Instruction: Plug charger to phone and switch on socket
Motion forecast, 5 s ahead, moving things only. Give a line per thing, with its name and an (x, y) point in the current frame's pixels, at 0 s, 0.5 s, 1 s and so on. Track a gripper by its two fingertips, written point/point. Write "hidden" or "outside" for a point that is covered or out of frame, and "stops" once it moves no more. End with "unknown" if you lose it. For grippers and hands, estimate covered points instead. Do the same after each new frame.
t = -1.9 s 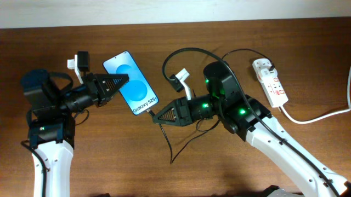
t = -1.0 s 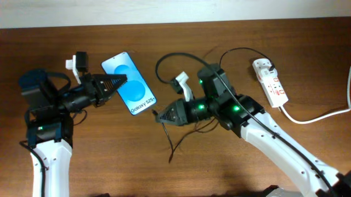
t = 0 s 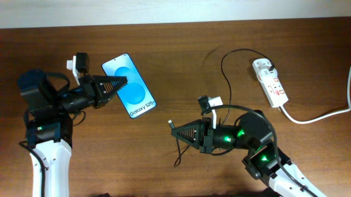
blue-screen Galaxy phone: (129, 86) (129, 86) (129, 86) (129, 86) (129, 86) (129, 86) (129, 86) (129, 85) (131, 86) (136, 90) (140, 96)
black charger cable: (212, 108) (206, 108) (205, 108) (204, 107) (203, 106) (203, 107) (203, 107) (203, 106) (204, 106) (205, 108) (205, 109)
robot's left gripper: (125, 80)/(125, 80) (125, 80)/(125, 80) (125, 80)/(125, 80) (125, 80)/(125, 80) (125, 80)/(125, 80) (125, 80)/(125, 80) (125, 80)/(125, 80) (125, 80)/(125, 80) (129, 80)/(129, 80) (134, 86)/(134, 86) (139, 89)/(139, 89)
robot's right gripper: (173, 131)/(173, 131) (155, 132)/(155, 132) (153, 128)/(153, 128) (151, 124)/(151, 124) (148, 125)/(148, 125) (148, 126)/(148, 126) (149, 124)/(149, 124) (149, 123)/(149, 123) (148, 124)/(148, 124) (153, 129)/(153, 129) (153, 132)/(153, 132)

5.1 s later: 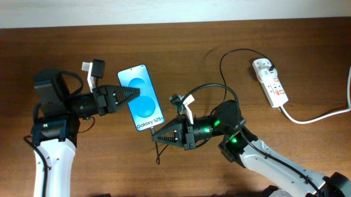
blue-screen Galaxy phone: (141, 97) (145, 101) (146, 105) (148, 108) (152, 112) (154, 103) (155, 93) (158, 89) (164, 99) (167, 102) (167, 103)
black charger cable: (205, 109) (205, 111) (206, 112) (206, 114) (207, 115) (203, 114) (200, 112) (197, 111) (199, 113) (200, 114) (202, 115)
robot's left gripper: (139, 92)/(139, 92) (145, 96)/(145, 96) (146, 100)/(146, 100) (147, 103)/(147, 103) (151, 106)/(151, 106) (149, 96)/(149, 96) (117, 84)/(117, 84) (159, 83)/(159, 83) (167, 91)/(167, 91) (167, 98)/(168, 98) (160, 100)/(167, 98)
robot's right gripper: (153, 136)/(153, 136) (152, 139)/(152, 139) (155, 142)/(155, 142) (156, 146)/(156, 146) (159, 143)/(159, 142) (163, 110)/(165, 105) (229, 84)/(234, 86) (243, 106)/(256, 108) (244, 112)/(258, 114) (245, 112)/(259, 114) (240, 112)/(263, 114)

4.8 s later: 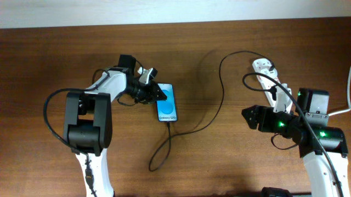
robot's left gripper: (162, 100)/(167, 98) (154, 98)/(162, 95) (101, 87)/(126, 85) (37, 174)/(79, 168) (36, 185)/(80, 176) (53, 139)/(87, 124) (60, 141)/(88, 123) stops
robot's right gripper: (243, 112)/(261, 114) (240, 112)/(263, 114) (263, 105)/(273, 109) (289, 99)/(290, 100) (294, 84)/(294, 85) (286, 78)/(286, 78) (273, 73)/(273, 73) (280, 77)/(280, 77) (277, 78)/(277, 78) (276, 78)/(276, 78) (279, 74)/(279, 74)

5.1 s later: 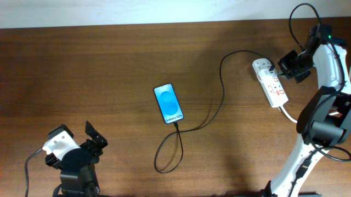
robot's right gripper: (279, 74)/(279, 74) (278, 77)/(278, 77) (275, 80)/(275, 81) (275, 79)/(275, 80) (275, 79)/(275, 79) (309, 72)/(309, 73) (315, 102)/(349, 126) outside (272, 187)/(319, 188) (249, 119)/(280, 110) (247, 117)/(274, 117)

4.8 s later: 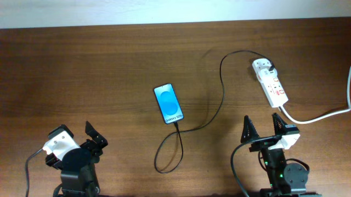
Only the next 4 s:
robot's left gripper: (60, 142)/(88, 123) (60, 142)/(88, 123) (60, 142)/(88, 123) (71, 130)/(98, 118) (93, 124)/(123, 123) stops

